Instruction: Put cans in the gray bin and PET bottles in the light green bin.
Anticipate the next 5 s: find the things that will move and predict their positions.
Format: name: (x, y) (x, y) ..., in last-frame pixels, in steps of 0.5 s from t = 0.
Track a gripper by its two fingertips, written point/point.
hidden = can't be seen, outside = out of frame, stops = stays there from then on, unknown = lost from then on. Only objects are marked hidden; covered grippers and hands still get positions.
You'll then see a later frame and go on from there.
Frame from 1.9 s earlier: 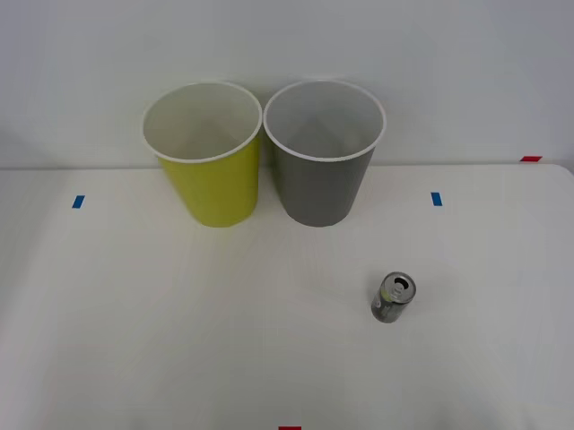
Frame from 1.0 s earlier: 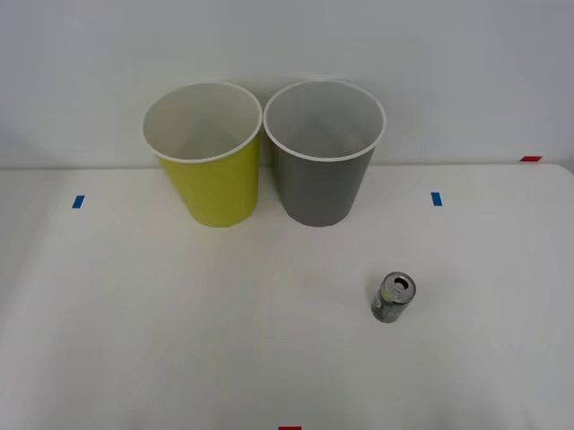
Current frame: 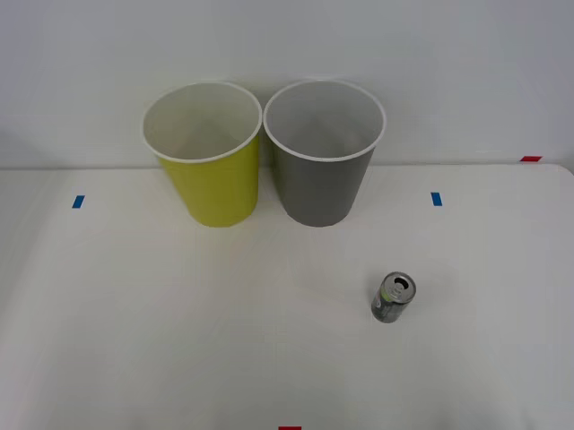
robot's right gripper: outside outside outside outside (431, 422)/(499, 404) (388, 369)/(449, 351) (376, 329)/(435, 317) (371, 304)/(429, 295) (366, 289)/(423, 281) (363, 284)/(420, 277) (373, 282)/(411, 277)

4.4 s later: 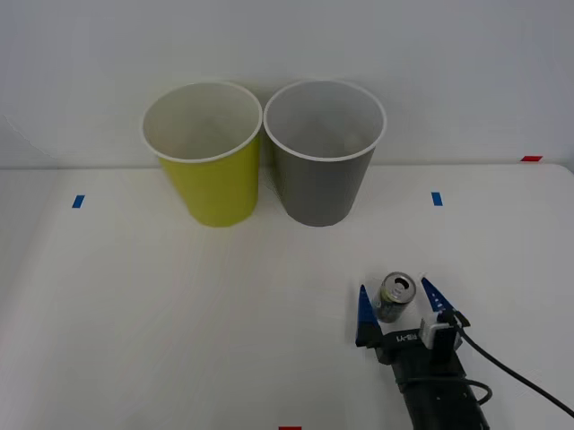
silver drink can: (394, 297) (397, 298) (400, 299) (402, 290) (404, 264) (403, 235) (400, 196) (389, 142) (379, 101) (361, 73) (351, 61)
robot's right gripper: (364, 286)/(421, 279) (368, 283)/(415, 277) (389, 281)/(395, 281) (394, 274)/(399, 273) (395, 244)/(399, 244) (395, 218)/(400, 217) (390, 174)/(395, 174) (377, 123)/(383, 123) (371, 78)/(377, 78) (350, 50)/(355, 50) (337, 30)/(342, 30)

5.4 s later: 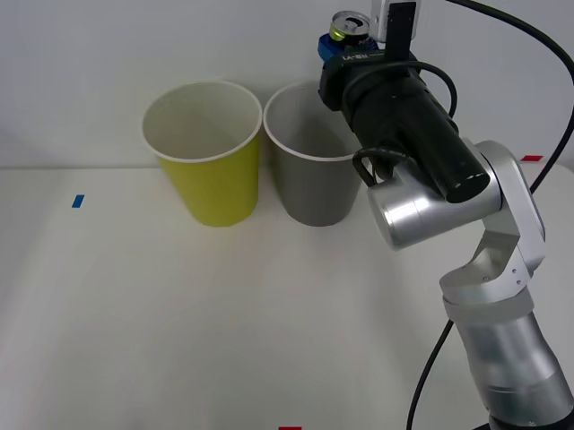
robot's right gripper: (335, 31)/(340, 30) (329, 25)/(334, 24) (303, 31)/(359, 25) (337, 25)/(398, 22) (399, 94)/(461, 90) (448, 158)/(508, 159) (481, 208)/(542, 215) (504, 230)/(569, 239) (469, 287)/(533, 287) (466, 348)/(530, 346) (475, 368)/(543, 367)

